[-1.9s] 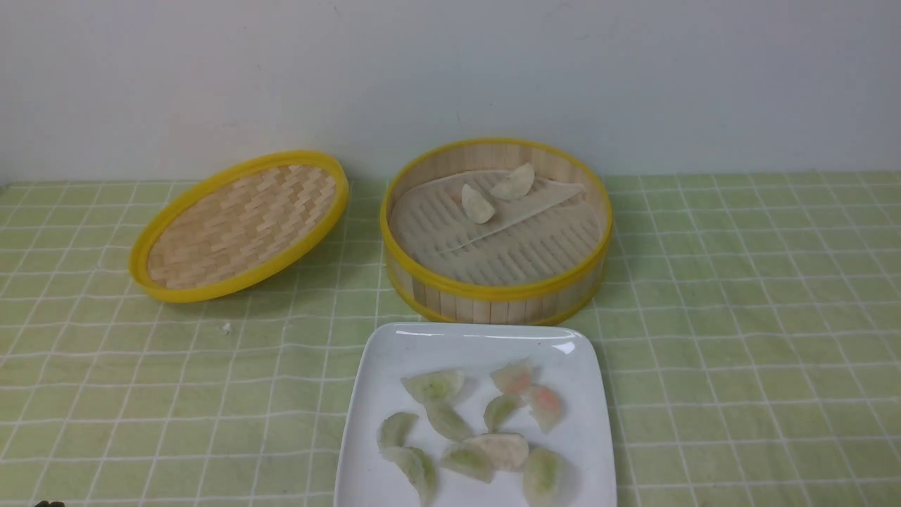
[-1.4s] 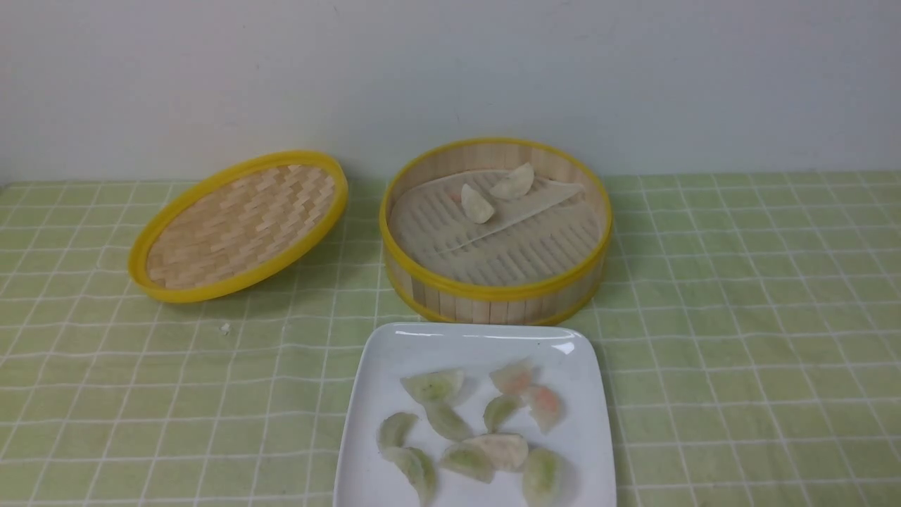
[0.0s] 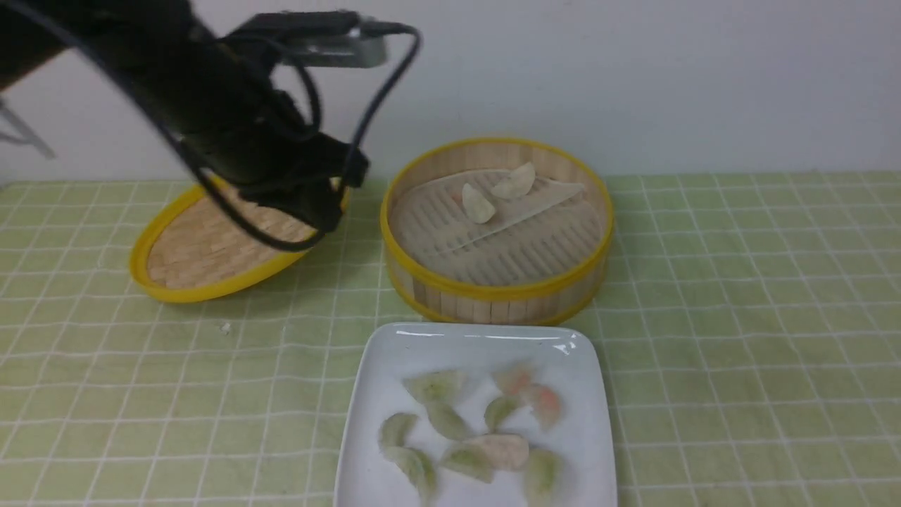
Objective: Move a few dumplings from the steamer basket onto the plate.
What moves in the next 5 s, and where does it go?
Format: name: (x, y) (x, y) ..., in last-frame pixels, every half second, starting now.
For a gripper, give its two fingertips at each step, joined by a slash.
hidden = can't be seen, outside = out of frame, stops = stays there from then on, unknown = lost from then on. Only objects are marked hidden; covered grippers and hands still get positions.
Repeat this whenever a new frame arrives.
robot's left gripper: (333, 222)/(333, 222) (471, 164)/(473, 165) (459, 178)/(500, 199) (463, 198)/(495, 230) (466, 227)/(468, 229) (455, 113)/(455, 113) (433, 135)/(441, 141) (448, 183)/(471, 211) (462, 203)/(463, 204) (453, 147)/(454, 147) (460, 183)/(477, 212)

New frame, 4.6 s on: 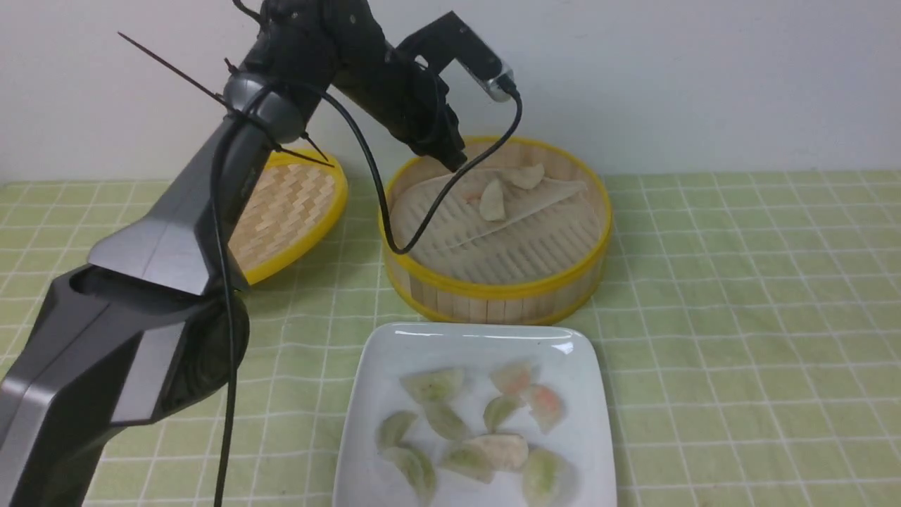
pale pink dumpling: (473, 194) (477, 197) (483, 201) (442, 85) (422, 151) (450, 380) (477, 417) stops
white dumpling: (525, 176) (527, 177) (529, 177) (521, 181) (517, 183) hidden (517, 183) (517, 183) (517, 183) (517, 183) (510, 160)
robot's left gripper: (456, 147)/(457, 149) (465, 180)/(483, 213) (486, 194)/(492, 203) (436, 106)/(445, 115) (432, 80)/(448, 85) (462, 387)/(476, 396) (452, 371)/(495, 398) (367, 246)/(367, 246) (46, 102)/(46, 102) outside outside
robot's right gripper: outside outside outside outside outside outside outside (681, 130)/(681, 130) (536, 135)/(557, 133) (485, 188)/(524, 178) (493, 185)/(507, 182)

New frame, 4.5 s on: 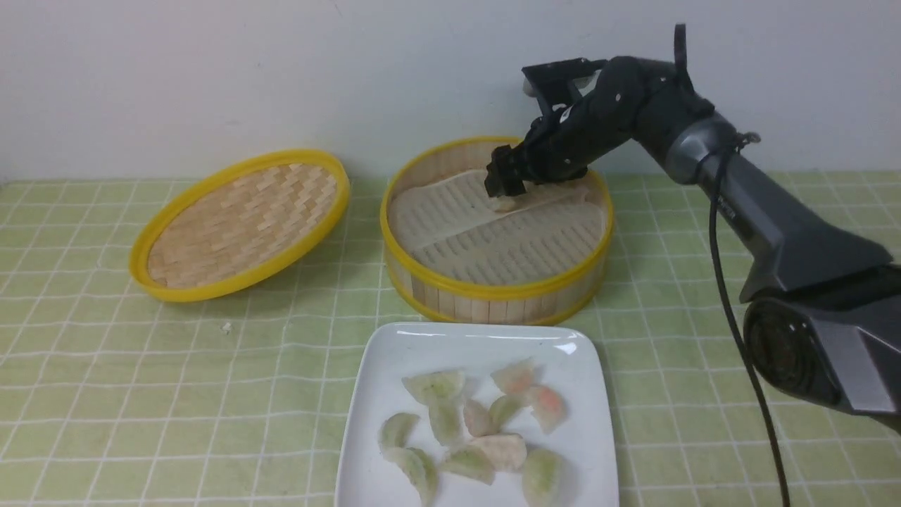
white dumpling: (517, 183) (510, 160) (508, 128) (504, 243) (486, 361) (484, 378) stops
white dumpling: (500, 194) (501, 197) (503, 199) (503, 199) (503, 199) (503, 199) (503, 199) hidden hidden (523, 262) (512, 483)
robot's right gripper: (485, 188)/(524, 178) (493, 185)/(507, 182) (505, 126)/(519, 122) (523, 185)/(539, 180) (480, 383)/(500, 374) (448, 238)/(496, 216) (484, 161)/(527, 147) (482, 210)/(517, 197) (496, 163)/(514, 156) (520, 244)/(542, 235) outside/(501, 493)

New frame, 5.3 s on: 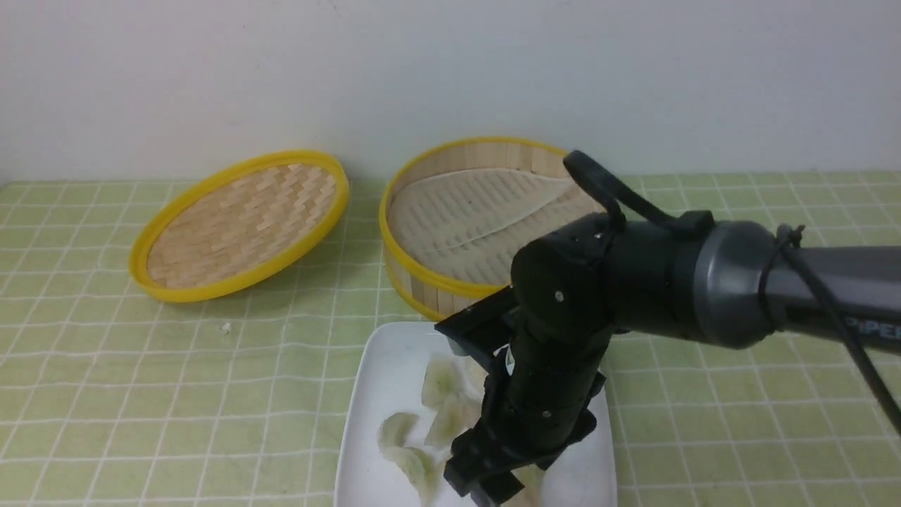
white dumpling: (512, 497) (497, 492) stops
robot's left gripper: outside outside outside outside outside outside (25, 442)/(25, 442) outside stops
robot's right gripper: (481, 505)/(529, 467) (608, 284)/(609, 283) outside outside outside outside outside outside outside outside outside

